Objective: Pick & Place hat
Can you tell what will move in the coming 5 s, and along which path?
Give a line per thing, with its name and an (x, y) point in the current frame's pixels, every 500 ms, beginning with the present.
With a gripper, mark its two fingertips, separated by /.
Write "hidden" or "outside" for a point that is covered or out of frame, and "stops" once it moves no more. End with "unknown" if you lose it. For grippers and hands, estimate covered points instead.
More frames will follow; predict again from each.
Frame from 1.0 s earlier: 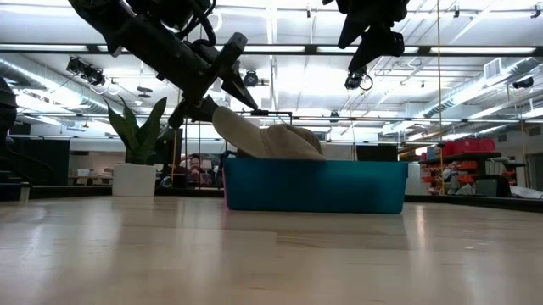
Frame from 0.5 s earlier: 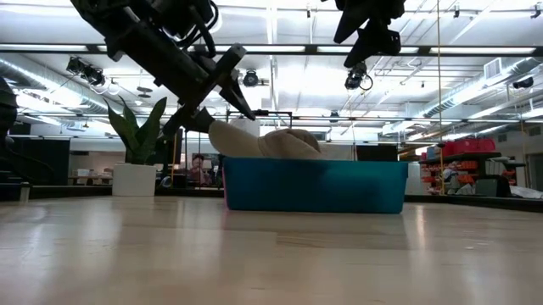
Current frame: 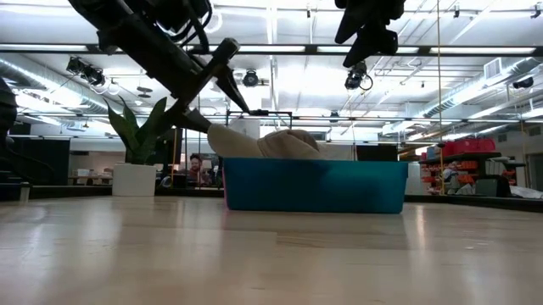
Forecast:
robot's left gripper: (229, 135)/(250, 111) (210, 115)/(229, 95) (202, 67)/(217, 43) (210, 52)/(220, 26) (212, 4)/(212, 4) outside outside (139, 20)/(139, 20) (138, 22)/(138, 22) (144, 32)/(144, 32) (144, 32)/(144, 32)
robot's right gripper: (338, 45)/(346, 67) (344, 48)/(350, 69) (358, 46)/(361, 72) (343, 53)/(350, 76) (332, 55)/(341, 76) (320, 46)/(333, 70) (320, 46)/(333, 70) (321, 46)/(333, 70) (322, 54)/(334, 76) (344, 93)/(345, 95) (364, 95)/(364, 95)

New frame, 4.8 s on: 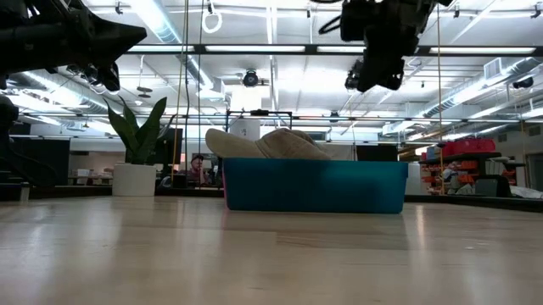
robot's right gripper: (360, 91)/(360, 91) (388, 97)/(388, 97) (414, 91)/(414, 91) (438, 79)/(438, 79) (444, 24)/(444, 24) (445, 26)/(445, 26) (440, 76)/(440, 76) stops

